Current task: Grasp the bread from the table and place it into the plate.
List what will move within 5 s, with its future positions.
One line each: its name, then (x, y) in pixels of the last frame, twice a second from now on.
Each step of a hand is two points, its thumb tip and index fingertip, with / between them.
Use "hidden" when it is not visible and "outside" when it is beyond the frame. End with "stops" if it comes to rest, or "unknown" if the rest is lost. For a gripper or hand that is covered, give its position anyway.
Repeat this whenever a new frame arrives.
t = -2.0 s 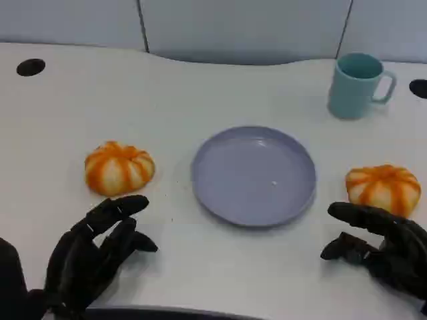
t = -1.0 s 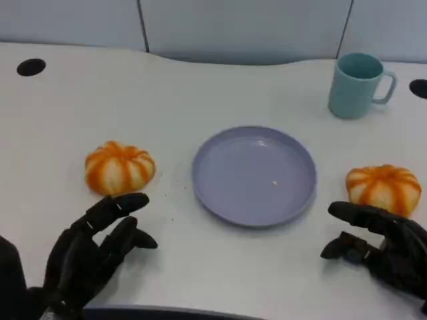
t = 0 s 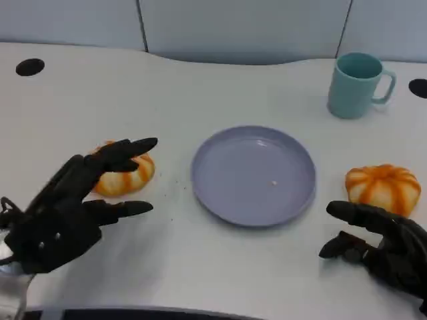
left black robot hand: (151, 207)/(155, 141) (143, 205)/(152, 137) (135, 200)/(148, 129) (128, 188)/(143, 114) (127, 187)/(139, 122) (126, 187)/(134, 133) (127, 192)/(134, 140) (127, 195)/(134, 149) (127, 199)/(134, 157) (125, 199)/(131, 163) (125, 199)/(129, 164)

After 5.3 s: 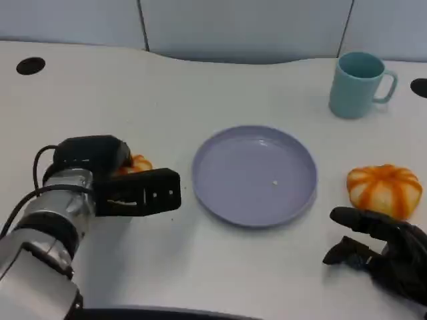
orange striped bread roll: (119, 176) (123, 171) (133, 146) (168, 137) (202, 128) (231, 138) (248, 150) (250, 162) (248, 172) (244, 178) (241, 184)
left black robot hand: (125, 199)/(129, 163) (128, 194)/(131, 157) (136, 170)/(139, 133) (167, 162)/(175, 126) (199, 154)/(211, 119) (224, 164)/(239, 130) (239, 175)/(257, 142) (243, 186)/(261, 154) (242, 193)/(261, 157) (240, 190)/(261, 144) (238, 187)/(261, 131)
right black robot hand: (325, 261)/(332, 214) (326, 261)/(333, 213) (325, 259)/(333, 213) (324, 259)/(332, 212) (323, 259)/(330, 212) (319, 259)/(327, 213) (315, 260)/(323, 214) stops

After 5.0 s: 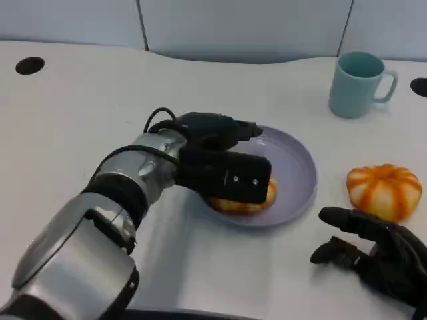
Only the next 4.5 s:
left black robot hand: (238, 187)/(261, 131) (245, 166)/(256, 104) (222, 159)/(233, 97) (199, 143)/(207, 86) (195, 139)/(182, 103) (185, 169)/(170, 131) (175, 198)/(158, 158) (166, 227)/(153, 184) (160, 243)/(152, 198) (158, 251)/(149, 206)
right black robot hand: (312, 261)/(321, 214) (314, 261)/(322, 214) (316, 260)/(325, 213) (318, 259)/(326, 213) (318, 260)/(326, 213) (318, 261)/(327, 214) (318, 262)/(327, 215) (318, 263)/(327, 216) (319, 261)/(328, 215) (322, 259)/(331, 213)

